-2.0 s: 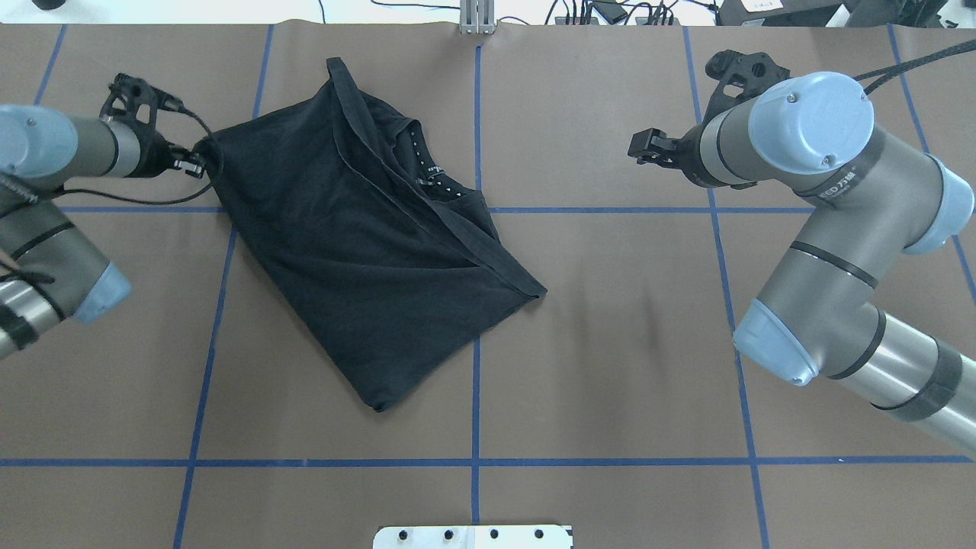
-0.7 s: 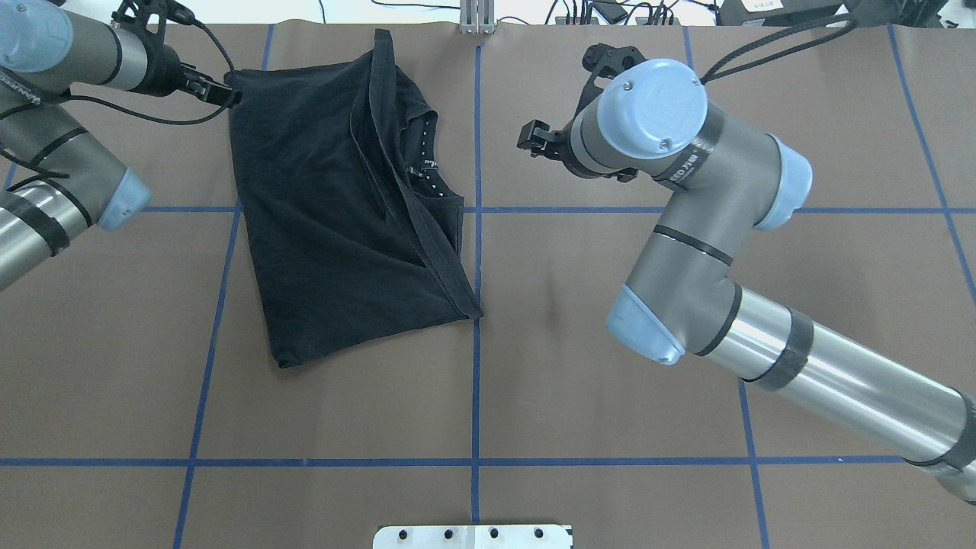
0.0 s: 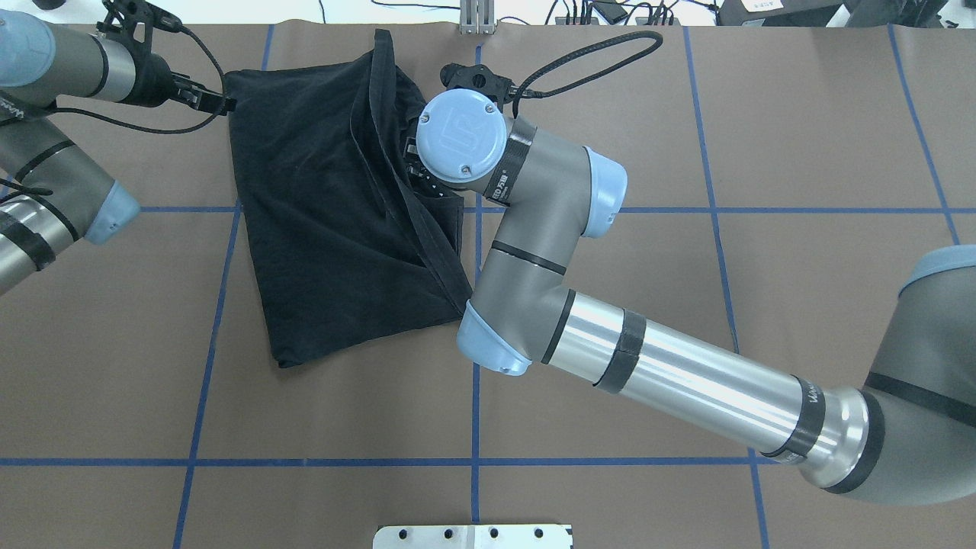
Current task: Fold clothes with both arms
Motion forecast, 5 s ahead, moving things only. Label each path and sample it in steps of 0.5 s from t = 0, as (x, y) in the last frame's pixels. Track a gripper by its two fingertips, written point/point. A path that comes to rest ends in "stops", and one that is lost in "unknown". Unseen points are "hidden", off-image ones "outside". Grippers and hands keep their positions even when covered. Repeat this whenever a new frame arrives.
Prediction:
robot's left gripper: (190, 83)/(234, 105) (189, 87)/(233, 108) (185, 91)/(229, 112) (181, 94)/(224, 115) stops
robot's right gripper: (433, 162)/(489, 176) (394, 161)/(441, 173) (391, 157)/(420, 163) (388, 161)/(415, 165) (381, 166)/(406, 164) (383, 178)/(406, 173) (393, 179)/(406, 176) (404, 164)/(404, 164) (436, 172)/(436, 172) (451, 180)/(459, 178) (418, 161)/(461, 158)

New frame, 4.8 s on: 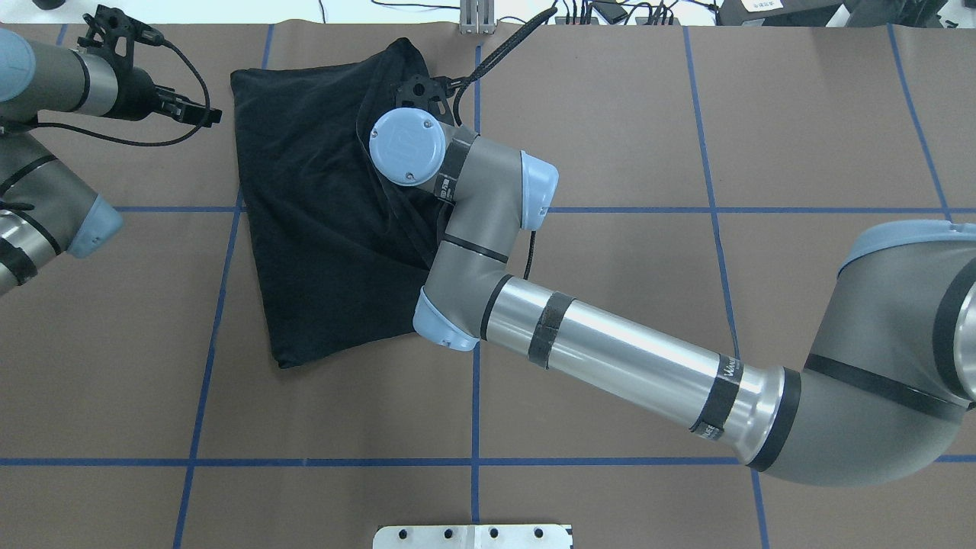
robot's left gripper: (175, 96)/(219, 117) (173, 97)/(217, 117) (169, 100)/(213, 120) (163, 104)/(207, 125) (158, 108)/(202, 128) (158, 108)/(202, 128) (159, 108)/(203, 128) (162, 108)/(205, 128) (172, 105)/(216, 120) (203, 147)/(246, 152) (250, 250)/(293, 249)
robot's right gripper: (431, 169)/(465, 164) (391, 158)/(442, 156) (368, 174)/(408, 173) (369, 182)/(395, 180) (381, 178)/(381, 178) (390, 164)/(390, 164) (450, 186)/(451, 186) (472, 193)/(472, 193) (463, 168)/(497, 168) (448, 175)/(502, 181) (442, 210)/(497, 222)

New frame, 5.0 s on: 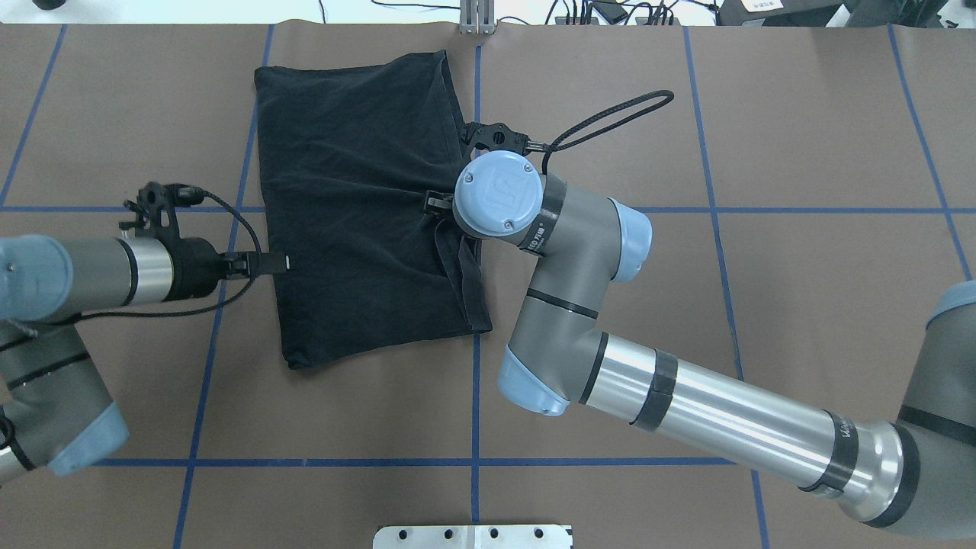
black t-shirt: (368, 207) (368, 207) (368, 207) (368, 207) (368, 206) (368, 206) (368, 206) (368, 206) (368, 206) (371, 207) (426, 244)
robot's left gripper: (254, 260)/(297, 259) (266, 330)/(310, 326) (280, 335)/(320, 330) (292, 341)/(323, 338) (305, 341)/(317, 340) (312, 339)/(314, 339) (313, 338)/(315, 338) (313, 337)/(314, 337) (312, 337)/(314, 337) (319, 338)/(321, 338) (323, 338)/(325, 338)
robot's right gripper: (443, 211)/(498, 223) (452, 211)/(507, 223) (453, 209)/(508, 221) (454, 210)/(509, 222) (454, 214)/(509, 226) (454, 226)/(505, 242) (436, 229)/(484, 249) (433, 237)/(476, 255) (446, 246)/(453, 249) (454, 247)/(457, 248) (488, 306)/(492, 307)

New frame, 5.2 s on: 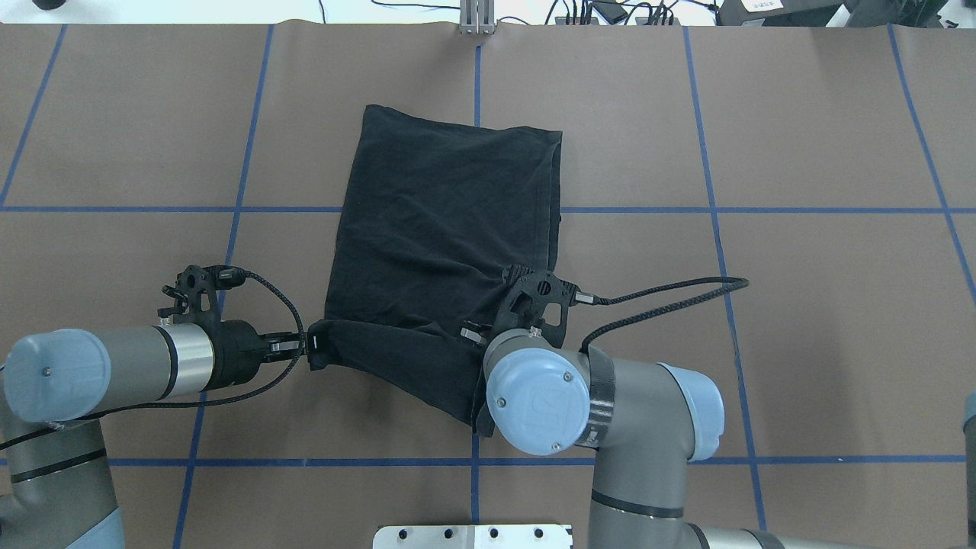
black t-shirt: (447, 258) (458, 271) (458, 278) (460, 267) (466, 245) (469, 219) (466, 199) (470, 188) (477, 181) (483, 175) (483, 175)
robot's left gripper: (324, 340)/(326, 340) (333, 351)/(334, 351) (350, 389)/(352, 389) (366, 387)/(368, 387) (382, 302)/(384, 302) (402, 193)/(405, 193) (393, 131)/(395, 131) (384, 127)/(386, 127) (389, 129)/(391, 128) (377, 119)/(404, 117) (339, 111)/(392, 115)
robot's right gripper: (501, 332)/(504, 334) (520, 359)/(524, 360) (523, 357)/(526, 358) (524, 332)/(528, 333) (532, 287)/(536, 288) (532, 227)/(536, 229) (520, 163)/(523, 165) (525, 141)/(529, 142) (530, 129)/(533, 131) (537, 104)/(546, 108) (487, 93)/(535, 114)

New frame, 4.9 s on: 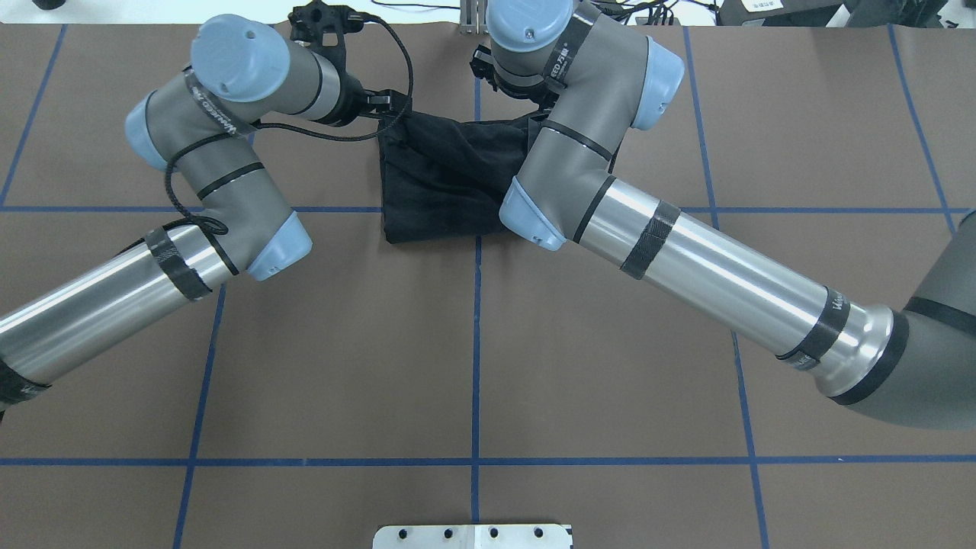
robot's left gripper: (349, 112)/(402, 114) (307, 111)/(358, 120) (305, 111)/(356, 121) (303, 112)/(354, 122) (292, 118)/(343, 127) (285, 120)/(337, 130) (281, 123)/(333, 133) (230, 129)/(287, 147) (94, 101)/(155, 133) outside outside
robot's right gripper: (499, 90)/(538, 107) (459, 149)/(502, 163) (480, 188)/(481, 188) (501, 171)/(501, 171) (514, 124)/(514, 124) (518, 69)/(518, 69) (534, 40)/(542, 42) (577, 46)/(622, 55) (717, 111)/(778, 110) (906, 190)/(972, 174) outside

